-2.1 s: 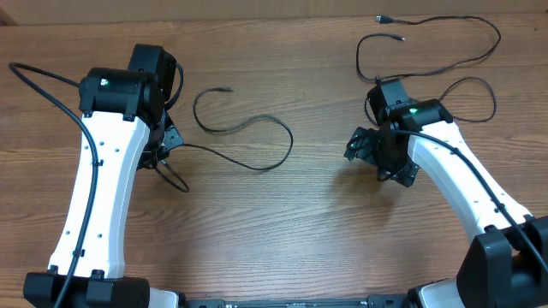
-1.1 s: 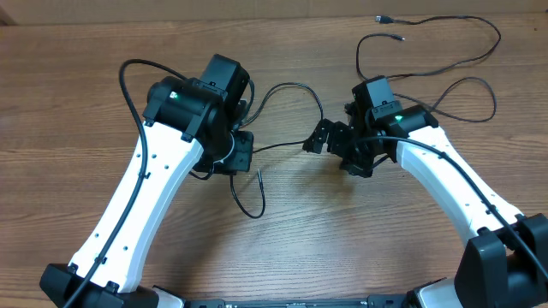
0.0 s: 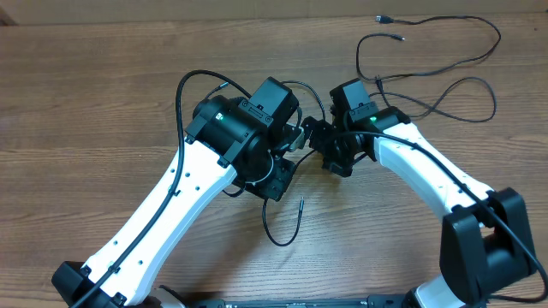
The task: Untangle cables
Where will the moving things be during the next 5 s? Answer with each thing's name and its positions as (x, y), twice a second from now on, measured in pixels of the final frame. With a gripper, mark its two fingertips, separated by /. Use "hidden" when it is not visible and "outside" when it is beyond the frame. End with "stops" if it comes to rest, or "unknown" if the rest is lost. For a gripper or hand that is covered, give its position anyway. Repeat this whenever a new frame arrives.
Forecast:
black cable with silver plug: (282, 142) (289, 144) (300, 147) (311, 150) (347, 142) (421, 138) (475, 153) (493, 174) (481, 184) (478, 188) (479, 189)
robot's left gripper: (274, 189)/(274, 189) (274, 188)/(275, 188) (265, 184)/(284, 193) (245, 174)/(292, 189) (234, 170)/(283, 179) (230, 170)/(279, 179) stops
robot's right gripper: (292, 146)/(323, 165) (302, 156)/(315, 163) (314, 166)/(314, 166) (339, 143)/(339, 143) (365, 121)/(365, 121) (458, 120)/(458, 120) (531, 135)/(531, 135) outside outside (525, 169)/(534, 182) (488, 179)/(505, 205)

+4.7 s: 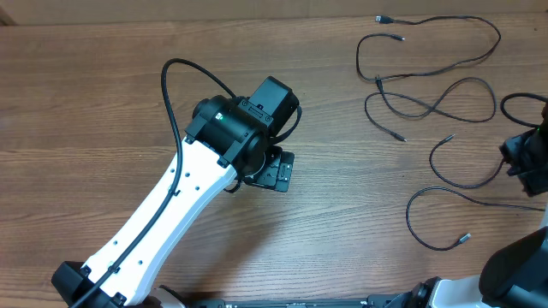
black cable with silver plug: (479, 189) (479, 189) (478, 191) (476, 194) (473, 189) (468, 184) (465, 179) stops
robot's left gripper: (228, 168)/(277, 178) (228, 168)/(277, 177) (230, 166)/(278, 175) (230, 166)/(279, 175) (230, 165)/(279, 174) (230, 165)/(279, 174) (231, 164)/(280, 173) (234, 163)/(282, 171) (231, 168)/(279, 177) (223, 174)/(272, 182) (202, 170)/(251, 169)
robot's right gripper: (512, 166)/(530, 190) (477, 182)/(492, 206) (456, 198)/(468, 221) (443, 203)/(443, 203) (430, 186)/(430, 186) (428, 169)/(428, 173) (440, 139)/(455, 174) (425, 135)/(448, 159) (423, 140)/(446, 156) (420, 144)/(441, 156) (419, 148)/(437, 157)

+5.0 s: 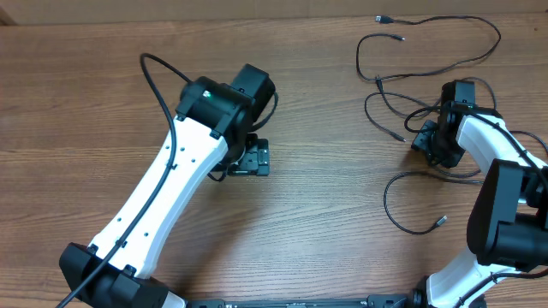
robot's right gripper: (419, 148)/(437, 157) (422, 154)/(430, 158) (426, 161)/(426, 161) (430, 159)/(430, 159) (409, 155)/(432, 170) (398, 158)/(430, 181) (385, 162)/(416, 180) (377, 177)/(405, 192) (381, 194)/(396, 202) (384, 200)/(384, 200) (388, 162)/(388, 162)

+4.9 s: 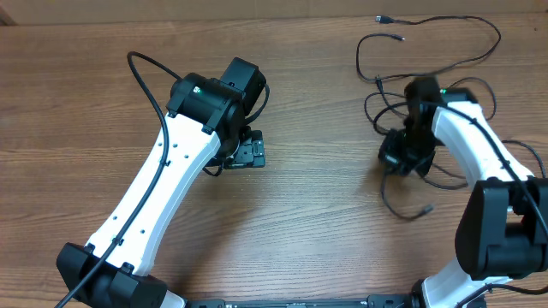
black cable with silver plug: (465, 178) (466, 172) (465, 170) (462, 172) (462, 172) (462, 172) (462, 172) (462, 172) (460, 173) (452, 182) (448, 188)
robot's right gripper: (387, 171)/(387, 171) (398, 156)/(398, 156) (396, 152)/(399, 153) (390, 154)/(394, 155) (450, 131)/(474, 157) (496, 150)/(516, 186) (499, 166)/(512, 192) (495, 177)/(509, 203) (498, 190)/(502, 198) (490, 201)/(490, 201) (478, 199)/(481, 206)

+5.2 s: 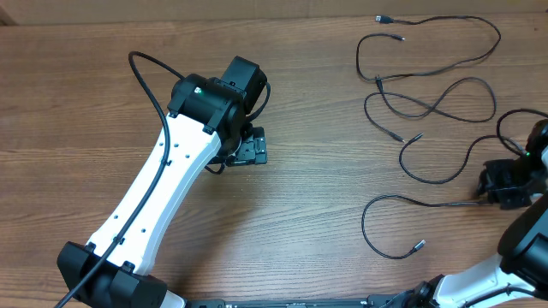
black cable with silver plug: (448, 188) (448, 188) (448, 188) (448, 188) (453, 194) (457, 200) stops
robot's right gripper: (480, 197)/(482, 203) (477, 147)/(490, 173) (454, 151)/(469, 173) (449, 160)/(461, 176) (462, 181)/(462, 181) (471, 186)/(471, 186) (458, 182)/(465, 191) (415, 169)/(430, 182) (381, 188)/(398, 196) (376, 177)/(394, 185) (368, 189)/(410, 203)

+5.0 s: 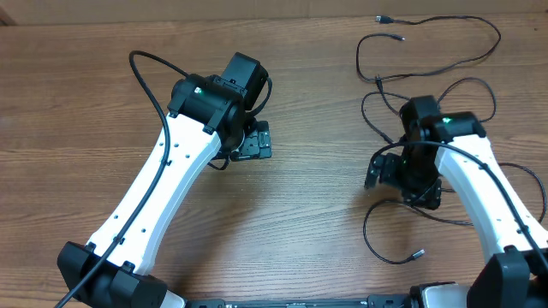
black cable with silver plug: (456, 202) (456, 202) (456, 198) (456, 193) (456, 189) (452, 185) stops
robot's left gripper: (209, 155)/(256, 150) (209, 155)/(257, 150) (210, 154)/(257, 148) (210, 154)/(257, 148) (210, 155)/(257, 149) (209, 155)/(257, 149) (209, 156)/(256, 151) (208, 153)/(256, 147) (208, 159)/(265, 164) (218, 180)/(276, 187) (214, 177)/(273, 182)
robot's right gripper: (368, 189)/(410, 203) (365, 196)/(388, 210) (372, 198)/(389, 209) (380, 204)/(381, 205) (380, 177)/(380, 177) (383, 158)/(384, 159) (373, 148)/(404, 171) (378, 149)/(415, 174) (406, 158)/(446, 184) (410, 170)/(450, 195) (409, 166)/(449, 192)

